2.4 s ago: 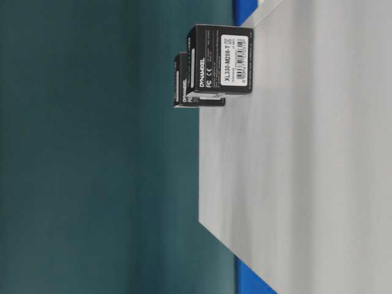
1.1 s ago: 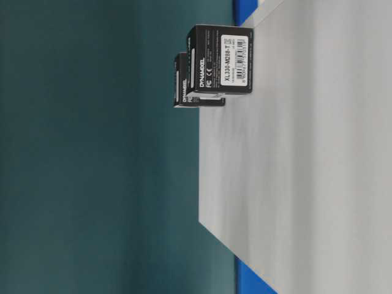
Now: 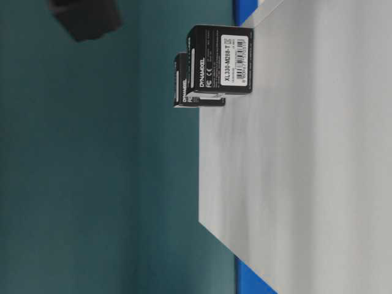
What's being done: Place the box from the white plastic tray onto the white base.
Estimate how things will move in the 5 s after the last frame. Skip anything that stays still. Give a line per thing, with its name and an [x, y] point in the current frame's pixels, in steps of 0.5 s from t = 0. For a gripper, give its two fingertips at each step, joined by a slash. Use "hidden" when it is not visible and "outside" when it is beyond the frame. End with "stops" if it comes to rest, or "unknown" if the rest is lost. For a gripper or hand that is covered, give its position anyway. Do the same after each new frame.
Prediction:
black Dynamixel box: hidden hidden hidden hidden hidden [149, 10] [194, 32] [216, 34] [237, 34] [255, 35] [254, 38]
black robot gripper: outside outside outside outside outside [168, 0]/[162, 11] [213, 25]/[203, 41] [236, 27]/[224, 43] [259, 28]/[243, 44] [278, 29]/[260, 45] [279, 30]/[260, 47]

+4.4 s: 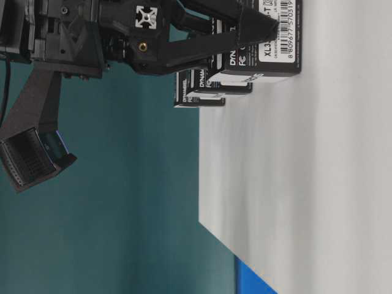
black robot gripper: [278, 29]/[260, 45] [279, 30]/[260, 47] [280, 30]/[259, 48] [284, 28]/[251, 52] [286, 28]/[243, 56] [239, 33]/[210, 57] [141, 15]/[133, 33] outside outside outside outside

